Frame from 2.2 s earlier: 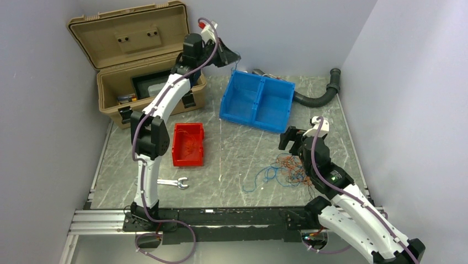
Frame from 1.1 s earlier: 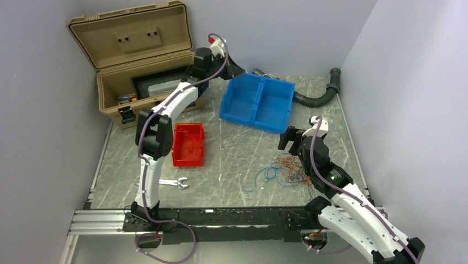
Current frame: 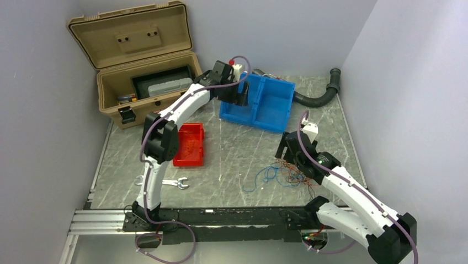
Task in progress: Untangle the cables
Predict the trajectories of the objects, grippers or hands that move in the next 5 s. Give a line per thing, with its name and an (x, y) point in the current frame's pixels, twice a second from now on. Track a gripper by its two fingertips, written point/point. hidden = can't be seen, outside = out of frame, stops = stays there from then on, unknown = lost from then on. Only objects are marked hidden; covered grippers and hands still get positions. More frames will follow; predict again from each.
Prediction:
long blue cable: (271, 177) (271, 177) (271, 177) (270, 176) (268, 173) (262, 169) (255, 165) (240, 151) (238, 151) (240, 146) (230, 141)
short blue cable: (294, 176) (294, 176) (294, 176) (293, 175) (291, 175) (285, 170) (276, 166) (250, 157) (249, 157) (257, 154) (250, 152)
orange cable: (295, 172) (294, 172) (294, 172) (293, 171) (292, 170) (290, 168) (283, 165) (257, 158) (257, 159) (267, 158) (268, 156)
black cable: (297, 174) (296, 174) (296, 174) (295, 173) (294, 173) (290, 171) (281, 168) (252, 158) (251, 159) (259, 157) (260, 153)
robot's left gripper: (232, 101)/(248, 105) (243, 133)/(255, 143) (256, 160)/(265, 170) (267, 170)/(272, 176) (268, 173)/(268, 173) (263, 160)/(263, 160) (251, 152)/(251, 152) (239, 142)/(239, 142) (237, 144)/(237, 144) (224, 135)/(224, 135) (199, 124)/(199, 124)
robot's right gripper: (280, 150)/(298, 155) (284, 162)/(301, 170) (286, 159)/(302, 170) (293, 175)/(294, 176) (295, 166)/(301, 173) (291, 163)/(302, 176) (304, 165)/(304, 165) (281, 144)/(296, 155) (251, 154)/(267, 152) (278, 152)/(279, 152) (314, 157)/(314, 158)

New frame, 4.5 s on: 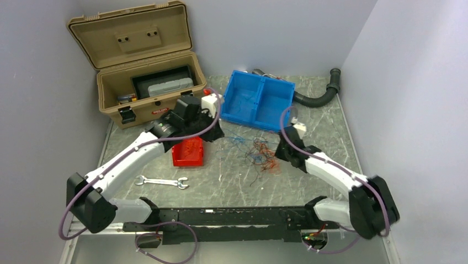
long blue cable: (240, 146) (230, 141) (231, 140) (230, 139) (230, 136) (225, 129) (221, 125) (220, 127) (218, 129) (217, 127) (205, 118)
short blue cable: (257, 154) (250, 152) (246, 152) (246, 152) (247, 150) (253, 145) (254, 144) (246, 148) (242, 152) (245, 148) (262, 139)
orange cable: (267, 158) (268, 156) (266, 155) (263, 160) (265, 160) (283, 161) (290, 162) (278, 163) (276, 167) (275, 169) (277, 161)
black cable: (260, 157) (260, 153) (257, 153) (253, 154) (253, 154) (267, 152) (273, 150) (264, 151) (260, 159) (260, 158) (272, 152)
robot's left gripper: (223, 134)/(223, 134) (199, 124)/(199, 124) (212, 127)/(212, 127) (214, 125)/(214, 125) (210, 119)/(210, 119) (194, 114)/(194, 114) (190, 110)/(190, 110) (200, 112)/(200, 112) (201, 114)/(201, 114) (196, 110)/(196, 110) (174, 104)/(174, 104)
robot's right gripper: (279, 152)/(279, 152) (314, 157)/(314, 158) (279, 144)/(295, 149) (244, 152)/(259, 148) (260, 152)/(261, 152) (310, 155)/(310, 156) (321, 156)/(321, 156) (278, 146)/(290, 148) (246, 155)/(258, 148) (250, 155)/(250, 155) (305, 152)/(305, 152)

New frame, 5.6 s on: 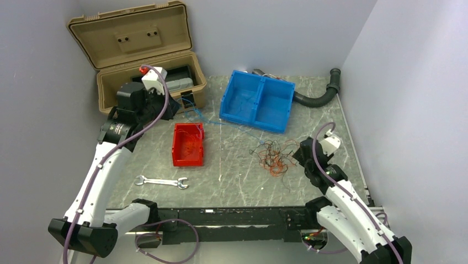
long blue cable: (205, 118) (206, 117) (206, 117) (201, 112) (200, 110) (199, 106) (192, 102) (185, 99) (180, 95) (184, 90) (193, 90)
short blue cable: (262, 141) (254, 145) (247, 147) (243, 146) (242, 145) (241, 143) (262, 146) (289, 149) (305, 151) (293, 147) (272, 145)
orange cable: (276, 160) (276, 163) (275, 166) (273, 161) (273, 164) (274, 166) (280, 164) (287, 162) (292, 160) stops
black cable: (272, 156) (264, 164) (257, 171) (251, 162) (251, 164) (250, 164) (263, 161) (282, 158) (294, 154) stops
robot's left gripper: (181, 105)/(181, 105) (189, 101)/(189, 101) (189, 97)/(189, 97) (178, 89)/(178, 89) (183, 89)/(183, 89) (183, 84)/(183, 84) (166, 82)/(166, 82) (156, 80)/(156, 80) (139, 77)/(139, 77) (166, 71)/(166, 71) (178, 74)/(178, 74)
robot's right gripper: (300, 151)/(312, 159) (256, 141)/(275, 137) (247, 155)/(263, 150) (270, 155)/(271, 155) (252, 149)/(267, 144) (244, 153)/(252, 148) (274, 142)/(274, 142) (313, 155)/(313, 155) (325, 164)/(326, 164) (283, 141)/(299, 146) (232, 128)/(245, 118)

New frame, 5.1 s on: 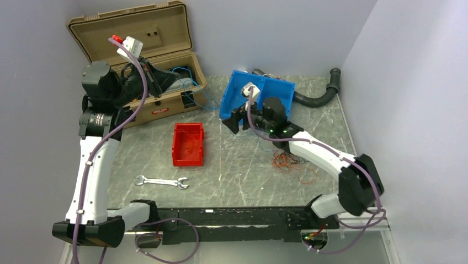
long blue cable: (195, 90) (193, 87) (193, 77) (214, 79) (227, 85) (236, 91) (236, 77) (235, 63) (230, 50) (234, 69) (238, 90)
short blue cable: (266, 144) (262, 136) (265, 141) (265, 151) (267, 151) (268, 151) stops
robot's left gripper: (179, 75)/(179, 75) (177, 71)/(177, 71) (183, 67)/(183, 67) (216, 64)/(216, 64) (231, 75)/(231, 75) (237, 92)/(237, 92) (229, 58)/(229, 58) (231, 57)/(231, 57) (225, 41)/(225, 41) (235, 41)/(235, 41) (242, 72)/(242, 72)
robot's right gripper: (223, 121)/(235, 110) (220, 113)/(220, 113) (268, 131)/(268, 131) (277, 143)/(277, 143) (280, 140)/(281, 140) stops

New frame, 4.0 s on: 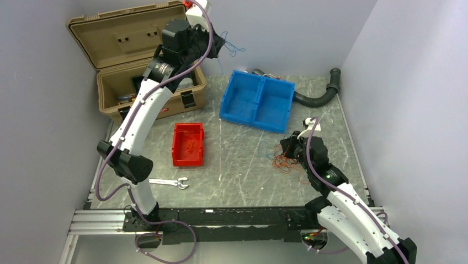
long blue cable: (230, 50) (234, 70) (239, 91) (241, 102) (241, 104) (241, 104) (241, 104) hidden hidden hidden hidden
short blue cable: (269, 151) (270, 152) (272, 152) (280, 149) (292, 145) (296, 145) (295, 142) (294, 128) (291, 115) (275, 108) (264, 101)
black cable: (293, 156) (293, 156) (293, 156) (294, 154) (296, 152) (299, 152) (298, 152) (294, 151) (287, 150) (272, 149) (267, 148)
robot's left gripper: (225, 40)/(225, 40) (236, 43)/(236, 43) (242, 75)/(242, 75) (232, 91)/(247, 92) (237, 112)/(249, 124) (255, 141)/(265, 154) (279, 134)/(287, 145) (286, 142)/(286, 142) (291, 99)/(291, 99) (275, 100)/(275, 100) (263, 100)/(263, 100)
robot's right gripper: (282, 141)/(282, 141) (282, 140)/(283, 140) (283, 140)/(283, 140) (279, 135)/(280, 135) (270, 107)/(270, 107) (272, 101)/(273, 101) (282, 97)/(282, 97) (288, 96)/(288, 96) (296, 111)/(297, 111) (281, 115)/(284, 115) (263, 136)/(276, 133)

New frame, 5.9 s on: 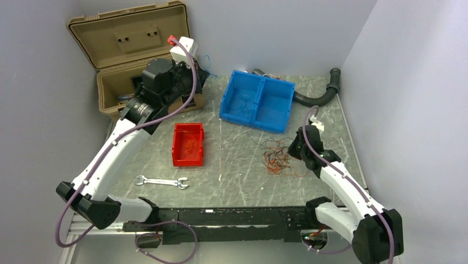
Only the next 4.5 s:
short blue cable: (208, 69) (221, 78) (234, 87) (240, 106) (240, 106) hidden hidden (240, 106) stops
orange cable: (280, 161) (281, 161) (282, 161) (281, 160) (279, 155) (275, 154) (276, 157) (287, 158) (335, 172) (229, 136)
black cable: (276, 151) (276, 151) (276, 151) (273, 151) (273, 135) (271, 130) (272, 133) (274, 138) hidden (254, 120)
robot's left gripper: (209, 73)/(209, 73) (222, 76)/(222, 76) (236, 78)/(236, 78) (230, 89)/(247, 94) (236, 98)/(249, 112) (253, 112)/(261, 124) (264, 128)/(264, 128) (217, 128)/(217, 128) (206, 138)/(206, 138) (202, 131)/(215, 142)
robot's right gripper: (290, 148)/(291, 148) (295, 148)/(295, 148) (296, 146)/(296, 146) (288, 142)/(288, 142) (279, 112)/(279, 112) (275, 105)/(275, 105) (282, 103)/(282, 103) (349, 122)/(349, 122) (328, 101)/(328, 101) (283, 98)/(284, 98)

